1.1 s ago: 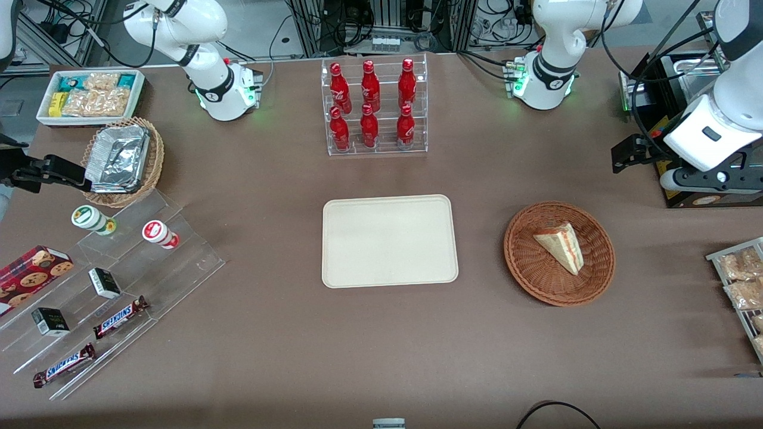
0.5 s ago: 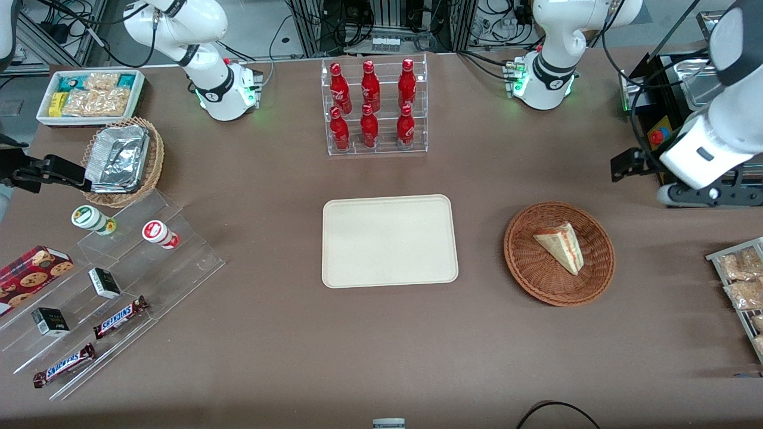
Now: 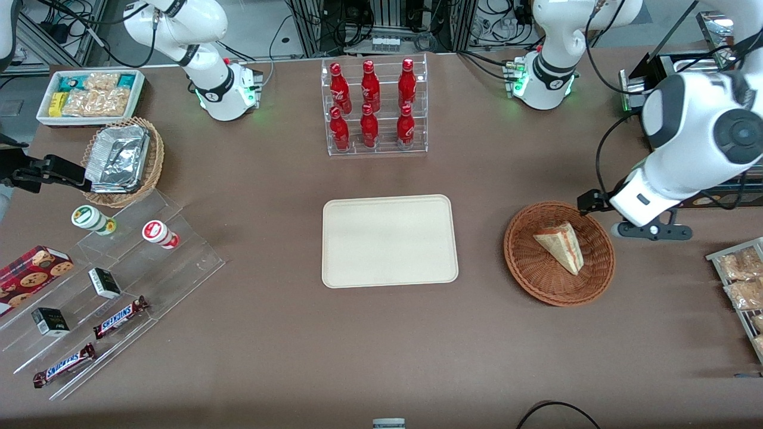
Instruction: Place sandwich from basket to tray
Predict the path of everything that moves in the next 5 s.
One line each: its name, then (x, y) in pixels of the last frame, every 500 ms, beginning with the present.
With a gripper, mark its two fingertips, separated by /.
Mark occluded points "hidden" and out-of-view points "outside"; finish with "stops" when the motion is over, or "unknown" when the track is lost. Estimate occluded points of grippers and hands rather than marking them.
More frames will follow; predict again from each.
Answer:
triangular sandwich: (561, 247) (561, 247) (561, 247) (561, 247) (561, 247) (561, 247) (563, 243) (541, 238) (487, 239) (424, 240) (393, 242)
gripper: (583, 212)/(623, 214) (569, 224)/(605, 220) (567, 238)/(591, 217) (561, 243)/(579, 219) (556, 246)/(573, 222) (553, 247)/(569, 225) (558, 238)/(564, 230) (544, 225)/(550, 222) (487, 223)/(493, 221) (422, 226)/(428, 225) (387, 225)/(392, 224)

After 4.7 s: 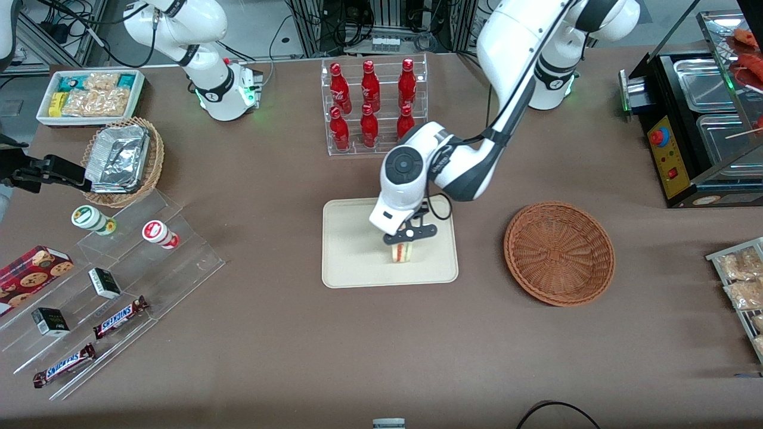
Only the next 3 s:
triangular sandwich: (401, 240) (387, 243) stops
gripper: (399, 223)/(405, 222) (384, 229)/(389, 227) (382, 233)/(389, 230) (371, 237)/(401, 226) (425, 236)/(461, 223) (498, 235)/(537, 225) (553, 209)/(596, 205)

